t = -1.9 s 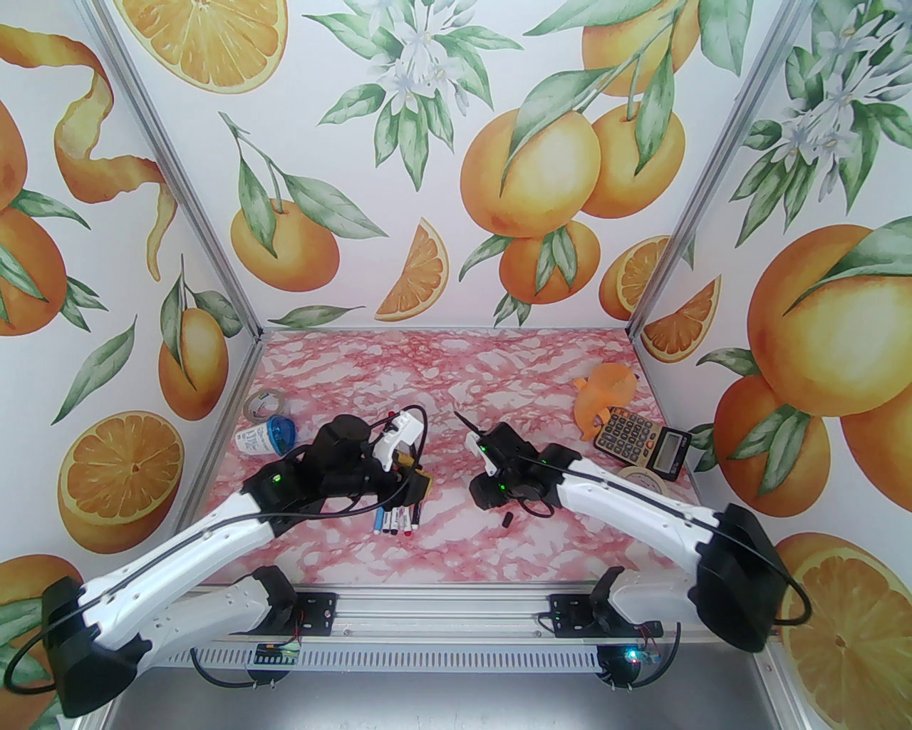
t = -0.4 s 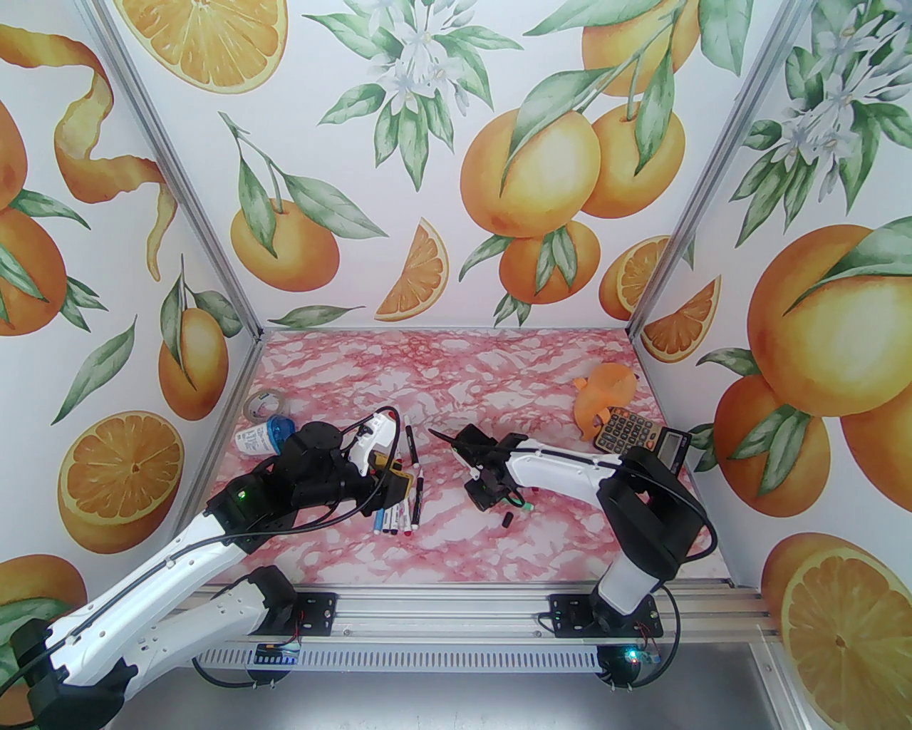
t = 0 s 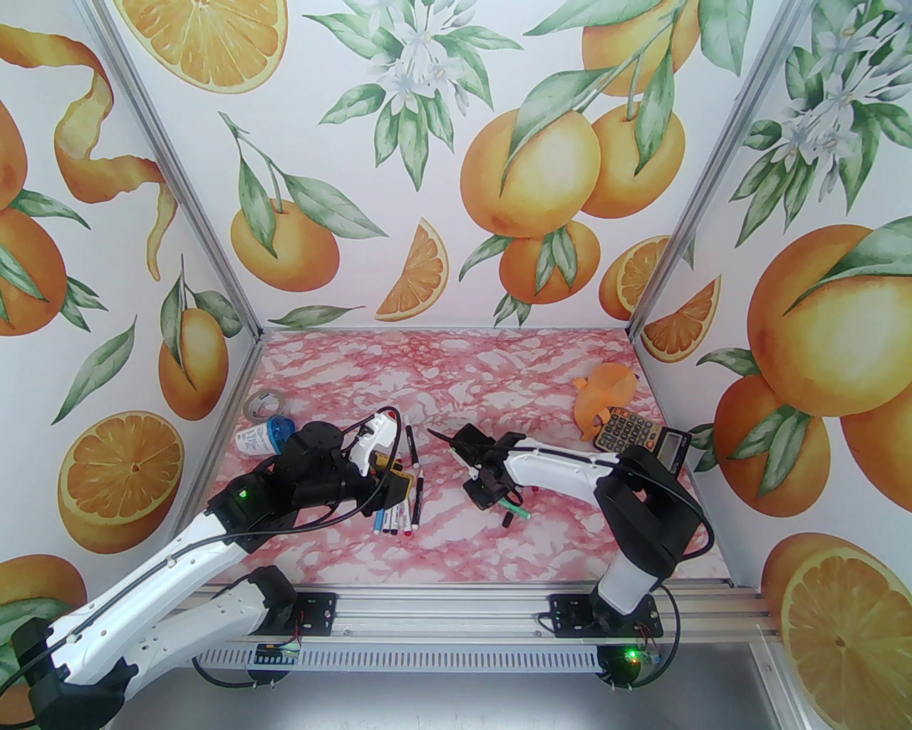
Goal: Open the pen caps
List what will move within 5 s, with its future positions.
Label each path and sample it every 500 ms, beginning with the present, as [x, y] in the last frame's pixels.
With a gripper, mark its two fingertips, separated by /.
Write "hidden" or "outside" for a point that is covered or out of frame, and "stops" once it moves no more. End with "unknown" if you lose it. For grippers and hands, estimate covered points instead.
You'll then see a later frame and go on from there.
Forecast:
green pen: [504, 503] [502, 505] [497, 506] [498, 490] [499, 473] [489, 466] [479, 459] [470, 452] [464, 446] stops
small black pen cap: [507, 519] [505, 522] [492, 530] stops
left gripper: [409, 480]/[385, 458] [409, 480]/[385, 458] [409, 480]/[385, 458] [420, 479]/[393, 458] [430, 478]/[402, 459] [448, 470]/[422, 453] [465, 462]/[441, 447] [477, 455]/[457, 441] [470, 451]/[455, 438] [463, 446]/[454, 435] [462, 450]/[454, 440]
right gripper: [484, 500]/[493, 488] [484, 499]/[492, 490] [483, 496]/[490, 490] [486, 478]/[494, 473] [489, 459]/[497, 455] [483, 450]/[490, 445] [477, 441]/[482, 436] [474, 433]/[478, 427] [483, 431]/[491, 424] [492, 428]/[503, 421] [485, 433]/[496, 425]

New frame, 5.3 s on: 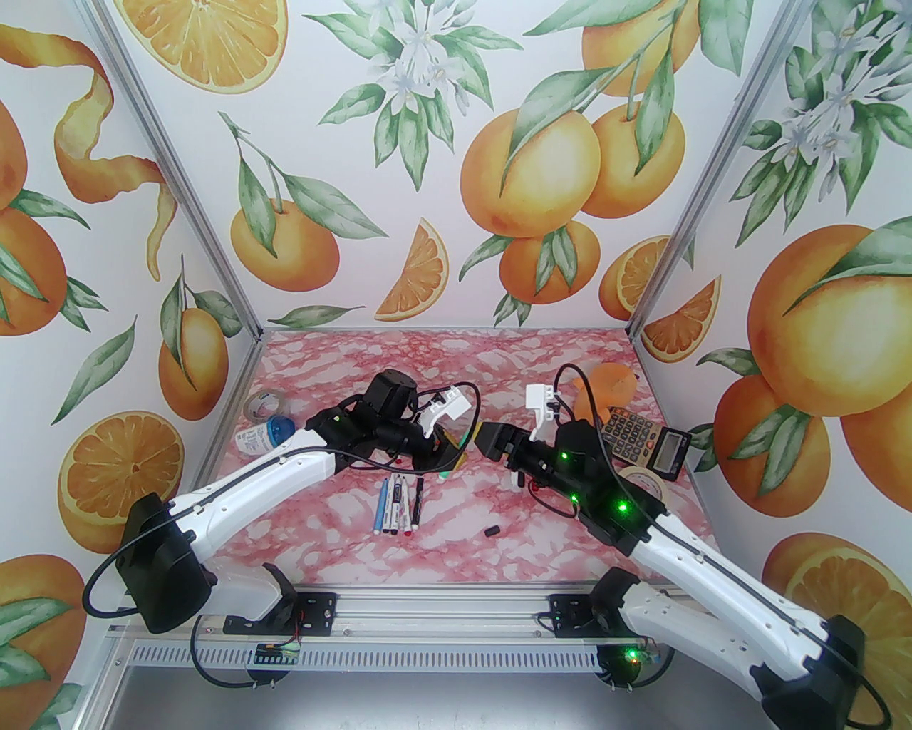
right gripper: [477, 438]/[489, 429] [475, 435]/[489, 428] [475, 437]/[490, 430] [481, 438]/[490, 434] [494, 438]/[502, 434] [507, 439]/[515, 435] [507, 494]/[514, 491] [508, 517]/[515, 515] [506, 522]/[514, 521] stops

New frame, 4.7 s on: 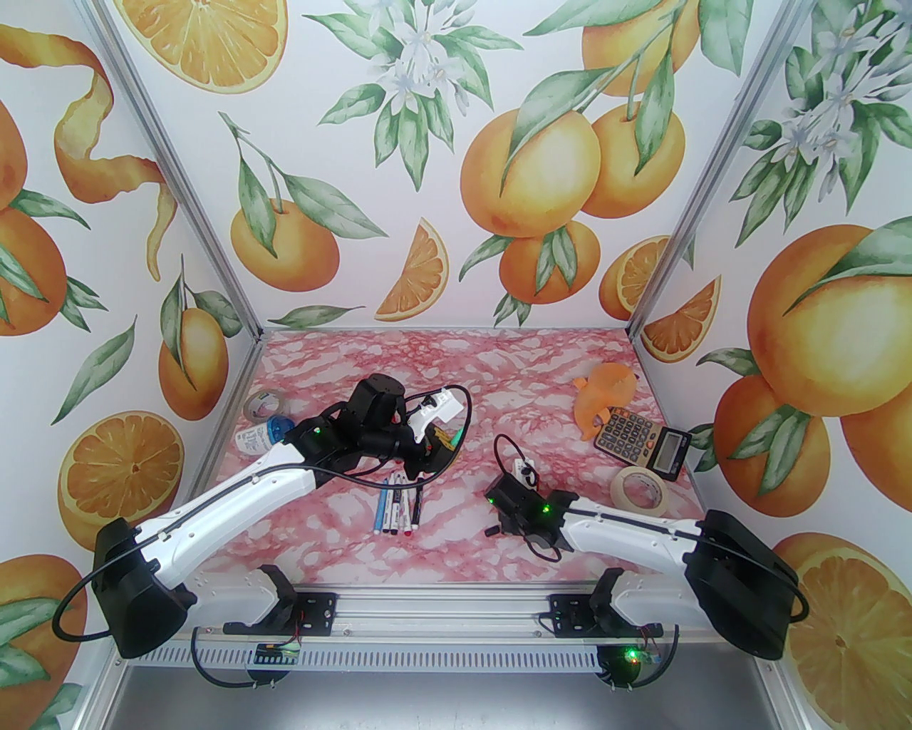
green pen: [449, 443] [452, 451] [452, 452] [452, 452] [446, 456] [433, 469] [436, 496] [433, 503] stops
left gripper: [452, 448]/[443, 439] [455, 455]/[446, 446] [455, 456]/[446, 448] [455, 456]/[446, 448] [452, 459]/[443, 455] [439, 473]/[429, 472] [442, 502]/[432, 500] [439, 508]/[429, 506] [433, 488]/[420, 487] [428, 469]/[412, 467] [417, 447]/[398, 444]
right gripper: [503, 525]/[512, 523] [503, 525]/[512, 523] [502, 525]/[514, 523] [504, 522]/[521, 518] [495, 494]/[526, 479] [503, 519]/[537, 480] [503, 528]/[540, 486] [503, 528]/[540, 486] [507, 527]/[543, 486] stops

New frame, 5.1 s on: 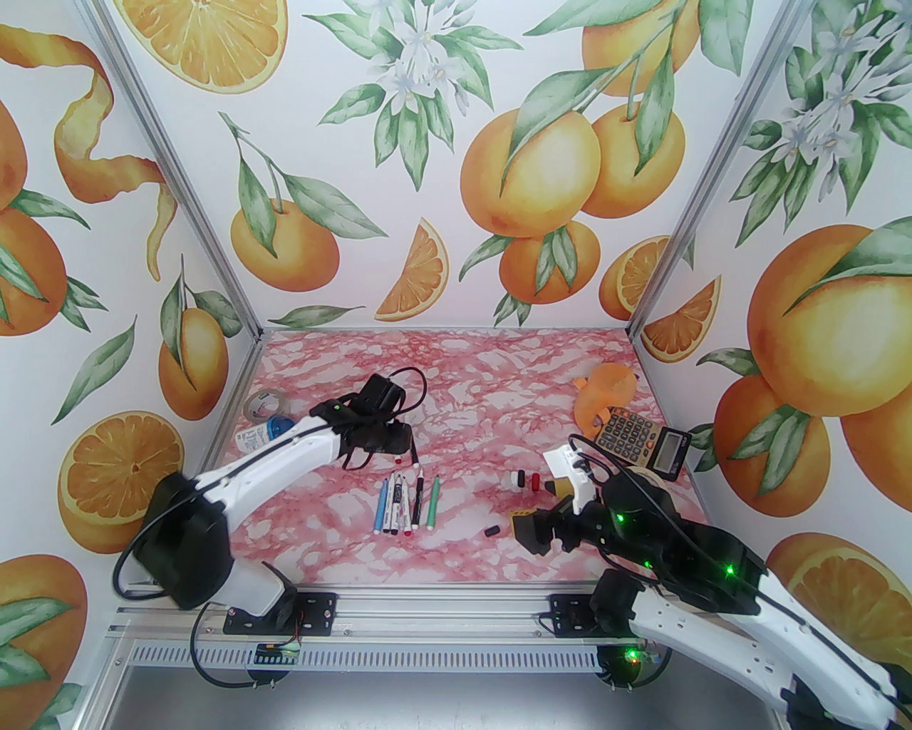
white marker with red end: [395, 439] [395, 439] [392, 438] [390, 435] [398, 422] [449, 423] [482, 459] [491, 470] stops
red marker cap: hidden hidden hidden [395, 413] [406, 398] [465, 398] [502, 434] [510, 445] hidden hidden hidden
left gripper: [409, 439]/[390, 436] [406, 432]/[388, 431] [400, 433]/[388, 431] [396, 431]/[387, 429] [403, 418]/[395, 415] [454, 425]/[446, 417] [486, 463]/[478, 454] [494, 474]/[485, 465] stops
right gripper: [514, 526]/[550, 486] [514, 526]/[550, 486] [515, 526]/[551, 486] [516, 524]/[552, 485] [515, 506]/[552, 478] [509, 462]/[546, 456] [507, 446]/[529, 445] [505, 443]/[521, 445] stops

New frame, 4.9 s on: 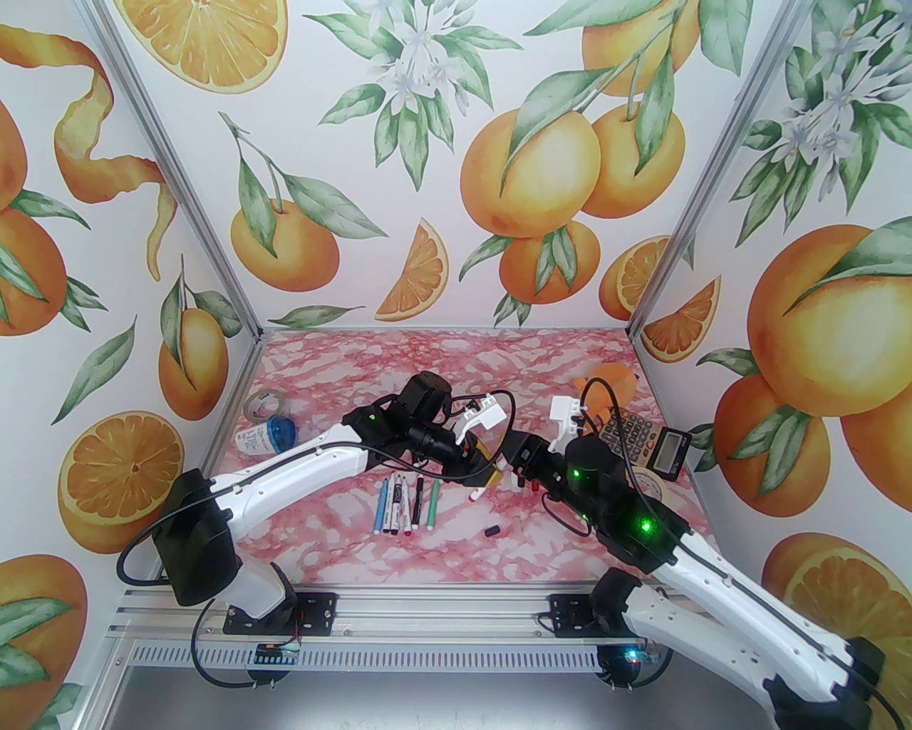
white marker with red end: [493, 472] [495, 471] [498, 471] [507, 469] [512, 472] [491, 485] [472, 461] [465, 450] stops
left gripper: [497, 478]/[489, 469] [500, 477]/[491, 468] [502, 476]/[494, 467] [510, 475]/[502, 465] [517, 480]/[508, 468] [500, 493]/[491, 479] [483, 465]/[475, 453] [476, 453]/[467, 443] stops
right gripper: [506, 445]/[516, 449] [508, 447]/[518, 451] [511, 450]/[519, 454] [521, 451]/[530, 455] [540, 450]/[548, 452] [552, 442]/[559, 439] [536, 469]/[544, 465] [526, 506]/[535, 503] [523, 520]/[532, 517] stops

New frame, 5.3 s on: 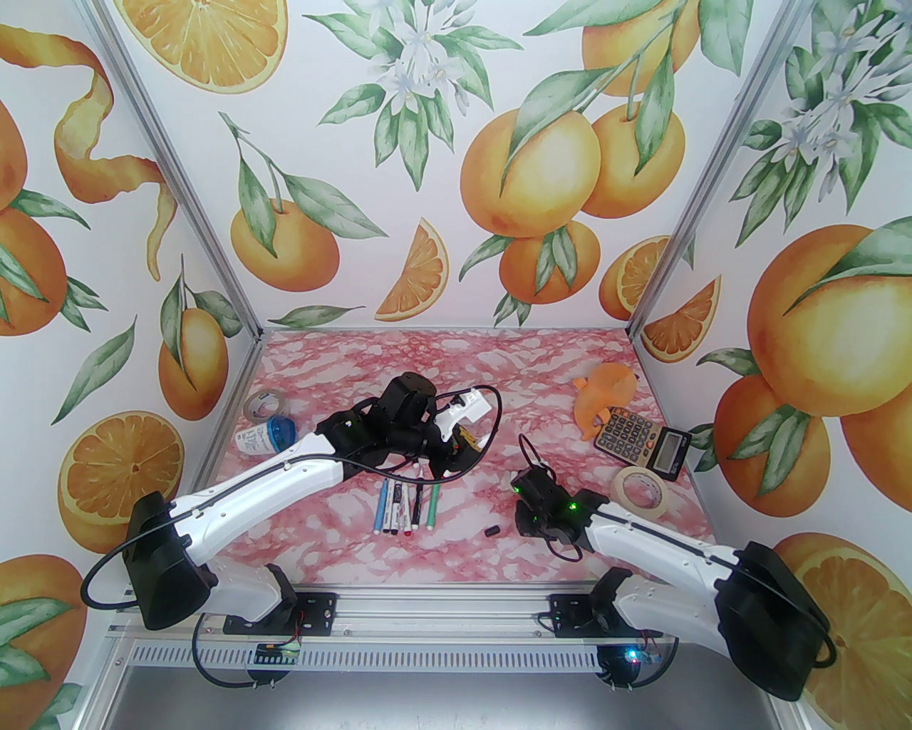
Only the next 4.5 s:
white marker with red end: [465, 448] [465, 448] [463, 448] [460, 448] [457, 463] [455, 481] [453, 497] [451, 501] stops
left gripper: [476, 451]/[467, 441] [476, 451]/[467, 441] [474, 450]/[465, 441] [468, 448]/[459, 442] [465, 464]/[455, 459] [461, 484]/[452, 481] [459, 501]/[448, 500] [457, 505]/[445, 503] [457, 506]/[442, 504] [460, 499]/[439, 496]
right gripper: [520, 525]/[533, 523] [518, 522]/[535, 520] [516, 513]/[535, 509] [511, 493]/[535, 486] [514, 496]/[539, 487] [518, 505]/[545, 493] [522, 512]/[550, 498] stops

